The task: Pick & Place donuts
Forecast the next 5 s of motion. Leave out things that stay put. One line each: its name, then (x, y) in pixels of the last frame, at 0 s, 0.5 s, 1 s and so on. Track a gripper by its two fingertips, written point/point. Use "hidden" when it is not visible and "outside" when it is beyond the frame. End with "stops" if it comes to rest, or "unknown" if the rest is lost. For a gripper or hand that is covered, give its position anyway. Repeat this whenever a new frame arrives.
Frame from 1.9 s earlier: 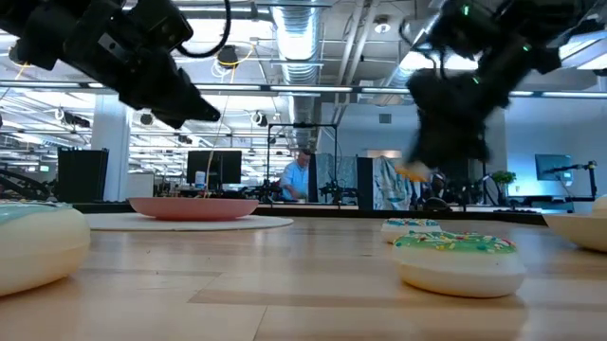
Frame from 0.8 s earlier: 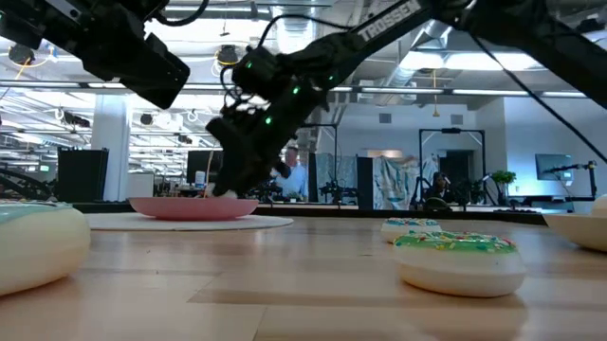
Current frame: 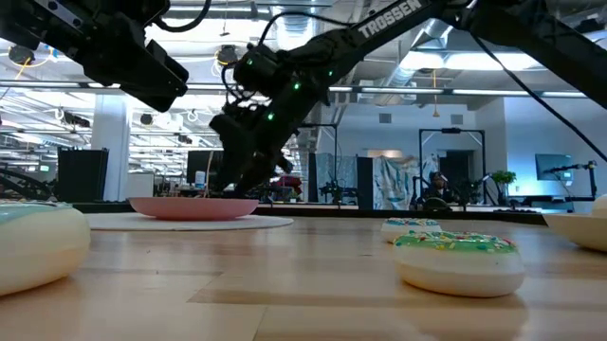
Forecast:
robot's left gripper: (186, 90)/(186, 90) (191, 92)/(191, 92) (222, 76)/(222, 76) (295, 72)/(295, 72) (308, 81)/(315, 77) (245, 132)/(254, 123) (202, 144)/(209, 129) (190, 138)/(200, 120) (180, 115)/(173, 73) (84, 219)/(30, 193) (23, 230)/outside
robot's right gripper: (218, 188)/(235, 193) (296, 165)/(303, 175) (419, 165)/(420, 177) (460, 157)/(458, 171) (464, 161)/(461, 175) (464, 162)/(461, 175) (466, 164)/(464, 178) stops

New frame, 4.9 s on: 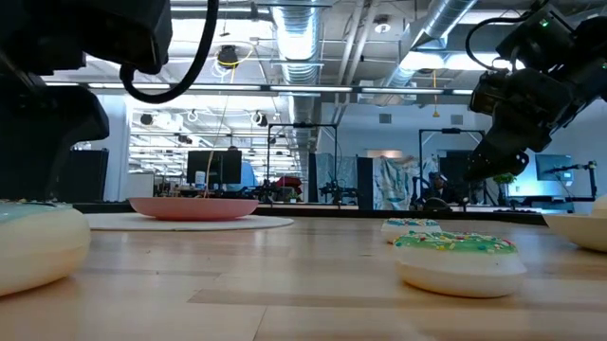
large donut with light blue icing: (9, 248) (9, 248) (9, 248) (8, 247) (8, 246) (10, 245) (85, 244) (130, 242) stops
robot's left gripper: (26, 229)/outside (49, 226)/outside (56, 224)/outside (28, 288)/outside (47, 261)/outside (38, 260)/outside (125, 234)/(98, 232) (360, 112)/(361, 113) (346, 110)/(349, 105) (212, 104)/(201, 90) (180, 173)/(154, 171)

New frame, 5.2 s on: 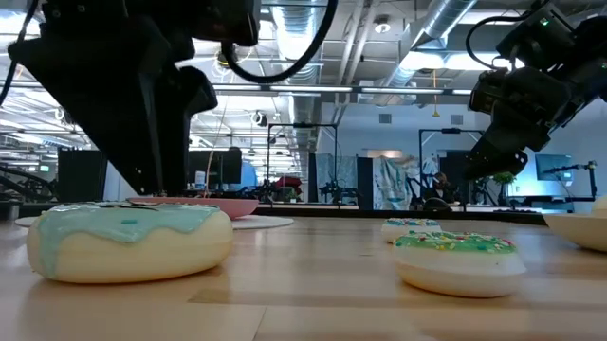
large donut with light blue icing: (130, 242) (130, 242) (128, 243) (128, 244) (241, 167) (382, 70) (536, 72) hidden hidden hidden (605, 159)
robot's left gripper: (179, 196)/(152, 196) (188, 197)/(158, 197) (185, 235)/(143, 252) (177, 248)/(140, 263) (184, 249)/(163, 257) (324, 141)/(321, 139) (567, 75)/(583, 70) outside outside outside outside
robot's right gripper: (467, 165)/(464, 178) (467, 165)/(464, 178) (468, 166)/(465, 179) (467, 168)/(465, 181) (467, 168)/(465, 181) (467, 167)/(465, 181) (466, 167)/(464, 180) (472, 184)/(472, 193) (442, 168)/(452, 174) (448, 174)/(458, 180) (448, 175)/(459, 180)

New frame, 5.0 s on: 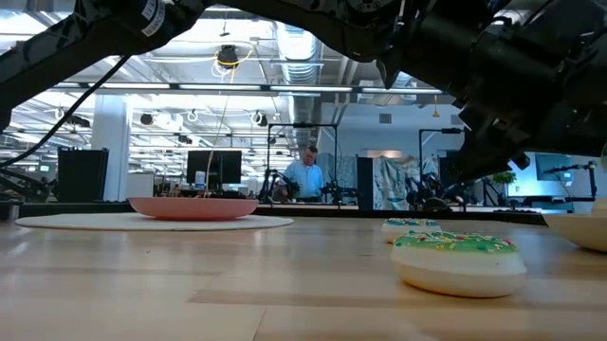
robot's left gripper: outside outside (584, 63)/outside (492, 128)/(493, 128) (406, 139)/(406, 139) (291, 116)/(291, 116) (224, 125)/(224, 125) (205, 143)/(205, 143) (183, 132)/(183, 132) (176, 112)/(176, 112) (177, 112)/(177, 112)
robot's right gripper: (448, 175)/(459, 180) (449, 175)/(459, 180) (449, 176)/(460, 181) (450, 178)/(461, 185) (458, 186)/(469, 192) (454, 181)/(465, 188) (449, 176)/(460, 185) (431, 149)/(439, 160) (429, 158)/(433, 165) (457, 221)/(441, 215) (425, 246)/(412, 236)

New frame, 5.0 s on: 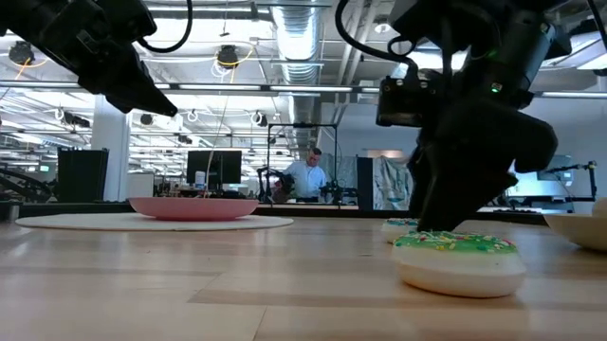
small blue sprinkled donut: (411, 231) (411, 231) (383, 213) (300, 148) (230, 128) (185, 173) (183, 193) hidden hidden hidden hidden
robot's left gripper: (177, 112)/(177, 112) (176, 113)/(175, 113) (175, 114)/(175, 114) (173, 88)/(173, 88) (170, 80)/(170, 80) (160, 72)/(160, 72) (160, 72)/(160, 72) (160, 72)/(160, 72) (161, 71)/(160, 71) (166, 95)/(166, 95) (183, 109)/(183, 109)
robot's right gripper: (425, 246)/(412, 236) (419, 243)/(409, 237) (394, 234)/(391, 231) (288, 147)/(294, 153) (220, 134)/(228, 140) (168, 178)/(181, 183) (174, 191)/(194, 196) (192, 187)/(210, 192) (245, 134)/(255, 146) (347, 117)/(347, 134) (454, 89)/(448, 96)

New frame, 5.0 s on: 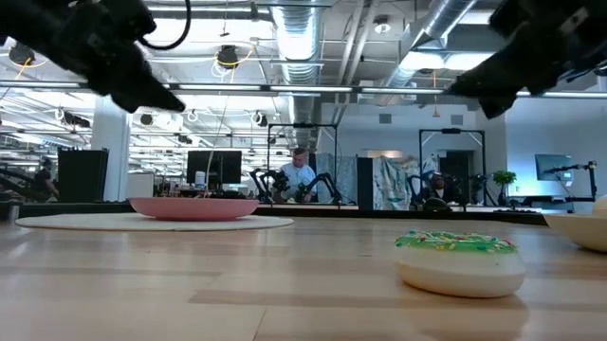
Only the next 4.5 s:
robot's left gripper: (183, 109)/(183, 109) (205, 81)/(205, 81) (208, 83)/(208, 82) (208, 82)/(208, 82) (209, 77)/(209, 77) (222, 53)/(223, 38) (335, 59)/(339, 39) (391, 130)/(388, 131) (438, 183)/(444, 192) (469, 251)/(486, 297)
robot's right gripper: (454, 89)/(448, 96) (477, 71)/(477, 72) (486, 77)/(486, 77) (489, 88)/(489, 88) stops

